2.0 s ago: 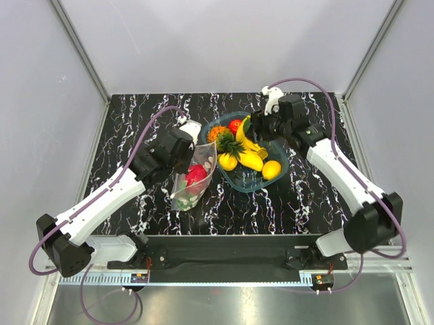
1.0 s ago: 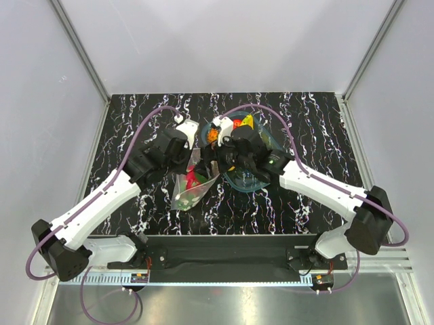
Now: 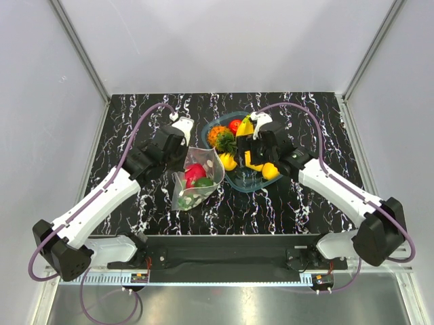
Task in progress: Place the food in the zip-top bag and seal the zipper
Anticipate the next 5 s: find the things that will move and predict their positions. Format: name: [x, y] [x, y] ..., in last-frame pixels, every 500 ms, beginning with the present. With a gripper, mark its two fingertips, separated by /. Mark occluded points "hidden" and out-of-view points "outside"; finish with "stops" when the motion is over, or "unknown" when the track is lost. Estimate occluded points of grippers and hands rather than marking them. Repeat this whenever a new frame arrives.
blue plastic tray: [245, 152] [245, 152] [255, 145] [265, 141] stops
oblong yellow mango: [250, 160] [251, 159] [263, 152] [271, 148] [274, 143] [256, 144] [211, 159] [197, 160] [199, 166] stops
yellow pear: [227, 161] [227, 161] [236, 151] [245, 148] [248, 148] [248, 148] hidden [248, 148] stops
small pineapple: [222, 137] [221, 137] [237, 127] [248, 124] [250, 123] stops
bunch of bananas: [250, 138] [251, 137] hidden [276, 135] stops
red apple: [236, 127] [237, 126] [254, 123] [268, 119] [273, 118] stops
yellow lemon: [271, 170] [271, 170] [276, 167] [279, 167] [279, 167] [279, 167] hidden [279, 167] stops
robot's right gripper: [236, 158]/[256, 153] [240, 165]/[256, 154] [249, 156]/[262, 149] [260, 149]/[274, 146] [269, 147]/[284, 146] [238, 146]/[252, 143] [196, 163]/[209, 157] [184, 159]/[199, 154] [191, 155]/[209, 150] [232, 144]/[249, 144] [257, 145]/[279, 149]

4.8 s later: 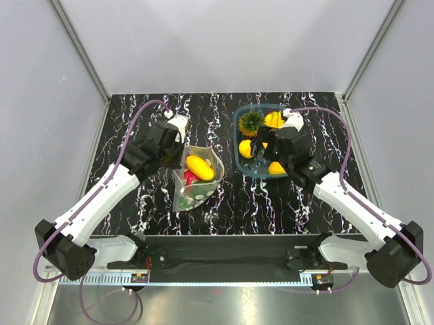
yellow pear: [248, 148] [248, 148] [248, 146] [248, 143] [248, 143] [249, 143] [250, 141] [246, 140] [221, 160] [205, 171] [194, 176]
robot's right gripper: [252, 143]/[275, 146] [252, 146]/[273, 150] [245, 142]/[263, 151] [243, 140]/[257, 148] [242, 137]/[260, 146] [241, 136]/[260, 141] [246, 142]/[261, 146] [238, 136]/[255, 135] [214, 169]/[226, 162] [194, 170]/[205, 166] [186, 169]/[199, 166]

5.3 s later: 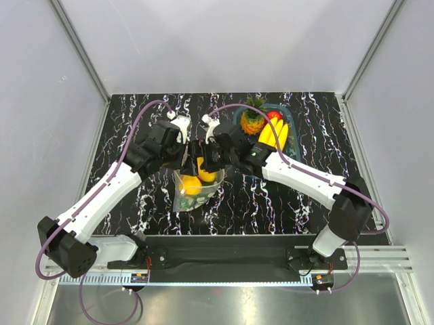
clear polka-dot zip-top bag: [197, 178] [197, 178] [197, 178] [199, 178] [204, 179] [213, 184] stops
oblong yellow mango: [204, 169] [203, 169] [203, 169] [204, 169] [207, 169] [215, 173] stops
yellow pear: [191, 184] [192, 183] [192, 183] [194, 185] [201, 191] [210, 196] [213, 198] stops
red dragon fruit: hidden [194, 175] [194, 175] [196, 176] [202, 179] [211, 184] [215, 185] stops
robot's left gripper: [181, 160]/[181, 160] [181, 160]/[181, 160] [181, 160]/[181, 160] [181, 160]/[181, 160] [199, 167]/[199, 167] [211, 175]/[211, 175] [202, 171]/[222, 181] [183, 186]/[201, 198] [191, 199]/[201, 212] [197, 200]/[206, 214] [204, 208]/[212, 225]
robot's right gripper: [182, 172]/[200, 167] [203, 164]/[216, 160] [215, 167]/[230, 165] [222, 172]/[222, 172] [217, 163]/[217, 163] [221, 164]/[221, 164] [225, 167]/[225, 167] stops

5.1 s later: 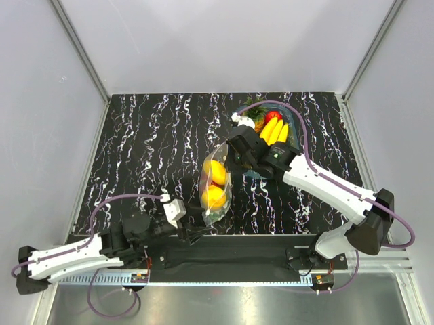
oblong yellow mango: [216, 172] [217, 172] [219, 173] [226, 178] [233, 184] [233, 187] [234, 188] [233, 187] [233, 187] [230, 188] [226, 192]
yellow pear: [214, 196] [216, 196] [212, 195] [207, 190] [213, 180] stops
red dragon fruit: [216, 183] [216, 183] [215, 182] [217, 181] [224, 180] [223, 181] [226, 181] [227, 180] [227, 179] [227, 179] [224, 184]
robot's left gripper: [205, 210]/[212, 227] [207, 206]/[213, 214] [208, 205]/[208, 205] [202, 194]/[202, 194] [199, 193]/[199, 193] [193, 186]/[193, 186] [199, 183]/[199, 183] [198, 182]/[198, 182] [195, 180]/[195, 180] [188, 176]/[188, 176] [181, 174]/[181, 174]
robot's right gripper: [226, 164]/[226, 164] [227, 165]/[227, 165] [228, 166]/[228, 166] [240, 169]/[244, 169] [239, 168]/[256, 166] [210, 174]/[218, 164] [196, 178]/[198, 167] [191, 184]/[192, 176] [191, 181]/[191, 179] [189, 177]/[190, 175] [198, 181]/[198, 179]

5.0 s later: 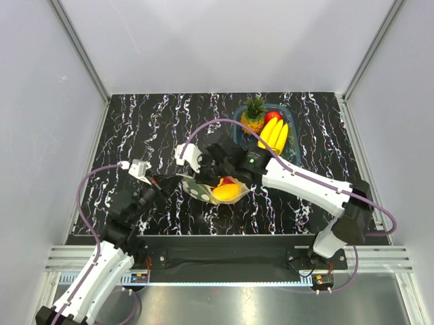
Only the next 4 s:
clear polka-dot zip-top bag: [214, 187] [211, 187] [200, 190] [205, 185] [218, 176] [224, 164] stops
dark green avocado: hidden [195, 190] [185, 192] [192, 188] [200, 180] [209, 164] stops
oblong yellow mango: [227, 192] [221, 197] [210, 202] [216, 197] [228, 185] [230, 174] stops
yellow pear: [214, 178] [210, 179] [201, 181] [207, 177] [215, 169] [226, 159] stops
red dragon fruit: [224, 184] hidden [212, 195] [217, 190] [216, 192] [219, 186] stops
robot's left gripper: [181, 174]/[181, 174] [177, 167]/[177, 167] [170, 159]/[170, 159] [172, 158]/[172, 158] [185, 148]/[185, 148] [183, 140]/[193, 142] [152, 131]/[174, 135] [146, 168]/[170, 173] unknown
robot's right gripper: [197, 180]/[197, 179] [213, 182]/[214, 181] [229, 186]/[230, 185] [240, 188]/[241, 187] [257, 164]/[259, 164] [255, 165]/[273, 159] [270, 151]/[295, 146] [296, 170]/[320, 169] unknown

